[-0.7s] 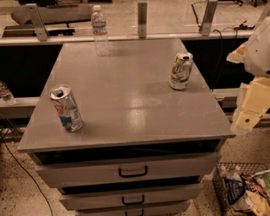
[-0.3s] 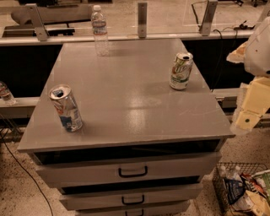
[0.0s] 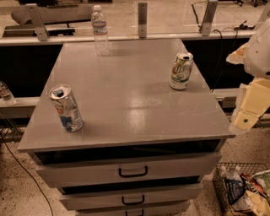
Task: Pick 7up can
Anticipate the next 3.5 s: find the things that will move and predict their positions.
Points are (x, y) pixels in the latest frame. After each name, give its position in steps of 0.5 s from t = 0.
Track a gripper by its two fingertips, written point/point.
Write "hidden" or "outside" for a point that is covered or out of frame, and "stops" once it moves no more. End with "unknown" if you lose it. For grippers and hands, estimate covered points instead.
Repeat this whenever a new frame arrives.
7up can: (181, 71) (181, 71) (181, 71) (181, 71) (181, 71) (181, 71) (178, 72) (180, 65)
robot gripper: (235, 131)/(227, 59) (216, 117)/(215, 58) (202, 102)/(208, 52) (193, 90)/(206, 46) (188, 85)/(200, 49) (181, 82)/(191, 52) (169, 78)/(180, 57) (171, 65)/(181, 48)

